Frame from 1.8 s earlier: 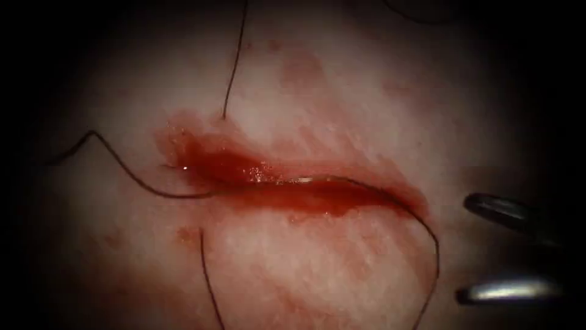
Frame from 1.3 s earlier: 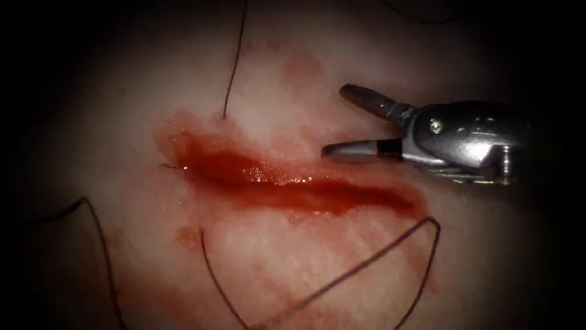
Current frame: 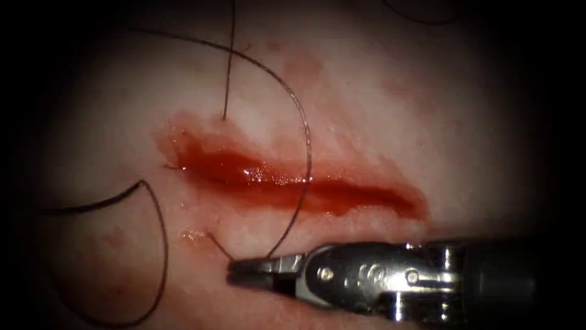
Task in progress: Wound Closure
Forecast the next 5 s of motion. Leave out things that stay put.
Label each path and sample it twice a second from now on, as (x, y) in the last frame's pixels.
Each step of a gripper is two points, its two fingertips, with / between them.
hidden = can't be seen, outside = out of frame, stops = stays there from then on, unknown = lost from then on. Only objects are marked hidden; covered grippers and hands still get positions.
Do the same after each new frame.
curved suture needle: (90, 204) (93, 204) (79, 179) (80, 181) (81, 184) (82, 189) (82, 201) (83, 213) (85, 226) (91, 236) (95, 239)
dark suture thread: (220, 160) (233, 170) (252, 220) (235, 210) (219, 200) (213, 192) (245, 190) (277, 188) (282, 192) (295, 199) (300, 225)
left gripper: (44, 209)/(44, 215) (47, 208)/(47, 215) (38, 182)/(38, 189) (40, 185)/(40, 191) (42, 187)/(42, 193) (44, 191)/(44, 198) (46, 203)/(46, 210) (49, 216)/(49, 222) (52, 229)/(52, 235) (57, 239)/(57, 245) (60, 241)/(60, 248)
right gripper: (229, 267)/(228, 278) outside outside outside outside (228, 281)/(227, 295) (245, 253)/(243, 291) (262, 226)/(259, 287) (205, 221)/(202, 274) (196, 266)/(196, 278) (224, 318)/(224, 329)

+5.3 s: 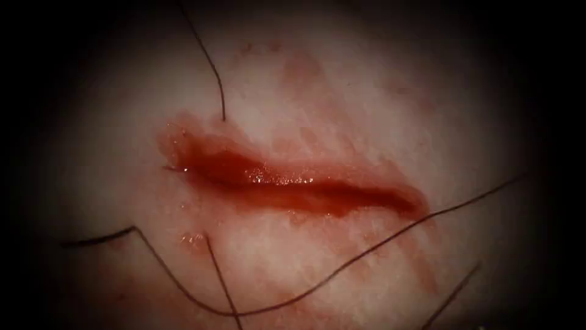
curved suture needle: (96, 240) (99, 241) (86, 196) (87, 195) (89, 194) (90, 192) (91, 192) (95, 192) (114, 187) (131, 184) (135, 186)
dark suture thread: (293, 225) (284, 211) (302, 179) (304, 180) (305, 182) (302, 182) (284, 178) (284, 176) (288, 172) (297, 174) (309, 189)
left gripper: (62, 242)/(62, 248) (66, 243)/(66, 249) (45, 202)/(45, 208) (44, 201)/(44, 208) (42, 201)/(42, 208) (41, 201)/(41, 208) (40, 201)/(40, 209) (43, 202)/(43, 210) (62, 195)/(62, 206) (78, 191)/(79, 202) (82, 193)/(82, 205)
right gripper: outside outside (327, 279)/(320, 329) (278, 279)/(274, 317) (230, 280)/(228, 303) (191, 280)/(190, 292) outside (309, 268)/(304, 329) (236, 224)/(232, 289) (196, 214)/(194, 267) (187, 254)/(186, 265)

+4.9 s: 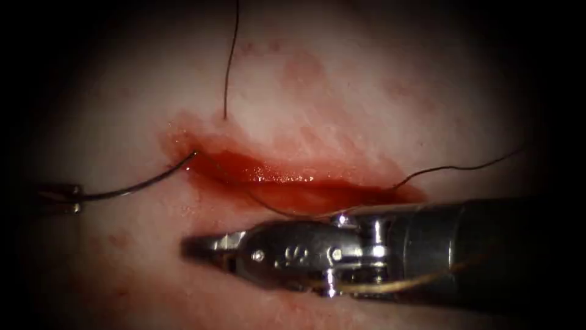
curved suture needle: (135, 185) (138, 188) (141, 189) (144, 191) stops
dark suture thread: (311, 192) (298, 174) (282, 170) (266, 165) (266, 165) (261, 160) (238, 147) (303, 188) (330, 202) (313, 188) (323, 188)
left gripper: (82, 192)/(82, 204) (86, 194)/(86, 206) (90, 196)/(90, 208) (93, 197)/(93, 209) stops
right gripper: (182, 243)/(181, 254) (205, 296)/(205, 307) (219, 302)/(217, 319) (233, 307)/(229, 329) (226, 237)/(224, 303) (188, 210)/(184, 271) (182, 248)/(182, 260) (208, 310)/(208, 313) outside (219, 292)/(218, 313) (196, 230)/(194, 285)

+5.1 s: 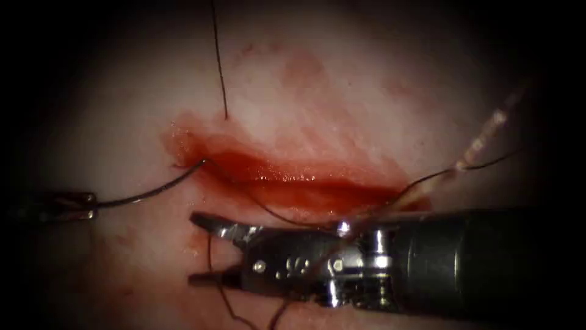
dark suture thread: (325, 188) (307, 160) (320, 165) (324, 165) (293, 165) (275, 156) (266, 156) (266, 164) (267, 171) (269, 173) (270, 174)
right gripper: (191, 217)/(190, 280) (208, 259)/(207, 270) (198, 327)/(198, 329) outside (249, 293)/(246, 329) (230, 226)/(228, 290) (194, 252)/(194, 263) (206, 294)/(206, 301) (226, 312)/(226, 327) (245, 268)/(246, 320) (205, 224)/(206, 285)

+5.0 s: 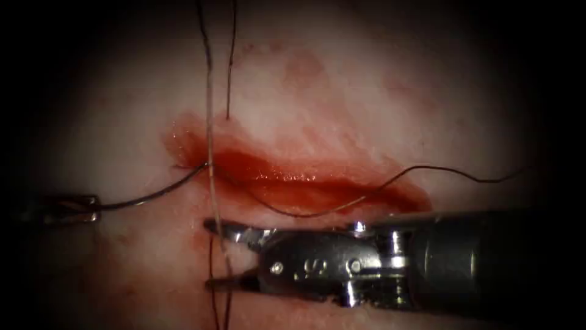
curved suture needle: (148, 196) (148, 197) (148, 197) (148, 197) (148, 197) (150, 198) (151, 198) (151, 198) (151, 198) (186, 205) (273, 222)
dark suture thread: (270, 174) (252, 170) (247, 179) (316, 175) (334, 174) (338, 176) (341, 176) (342, 173) (343, 169) (350, 177) (366, 202)
left gripper: (99, 203)/(99, 215) (100, 203)/(100, 215) (100, 203)/(100, 215) (100, 203)/(100, 215) (101, 204)/(101, 216) (102, 204)/(102, 216) (103, 204)/(103, 216) (103, 204)/(103, 216) (103, 204)/(103, 216) (137, 211)/(137, 224) (222, 228)/(222, 242)
right gripper: (205, 224)/(206, 285) (200, 260)/(200, 272) (229, 329)/(229, 329) (235, 302)/(235, 329) (295, 257)/(297, 329) (270, 101)/(249, 160) (231, 69)/(215, 103) (209, 77)/(206, 85) (209, 58)/(206, 66) (230, 37)/(220, 57) (281, 0)/(253, 51)

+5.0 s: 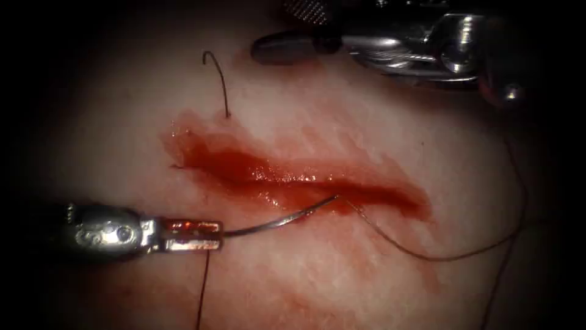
curved suture needle: (273, 222) (389, 171) (423, 118) (412, 98) (368, 114) (330, 152) (317, 169) stops
dark suture thread: (366, 202) (353, 192) (339, 179) (339, 175) (331, 167) (320, 165) stops
left gripper: (222, 228)/(222, 242) (343, 169)/(343, 182) (397, 113)/(397, 124) (379, 84)/(383, 124) (331, 63)/(337, 120) (325, 56)/(331, 104) (267, 90)/(269, 135) (207, 181)/(207, 236) (212, 243)/(196, 295) (193, 286)/(174, 313) (174, 329)/(151, 329)
right gripper: (281, 0)/(253, 51) (311, 11)/(279, 64) (319, 20)/(289, 73) (344, 16)/(315, 65) (369, 16)/(338, 64) (370, 35)/(340, 89) (355, 107)/(333, 171) (333, 138)/(314, 200) (331, 139)/(310, 204) stops

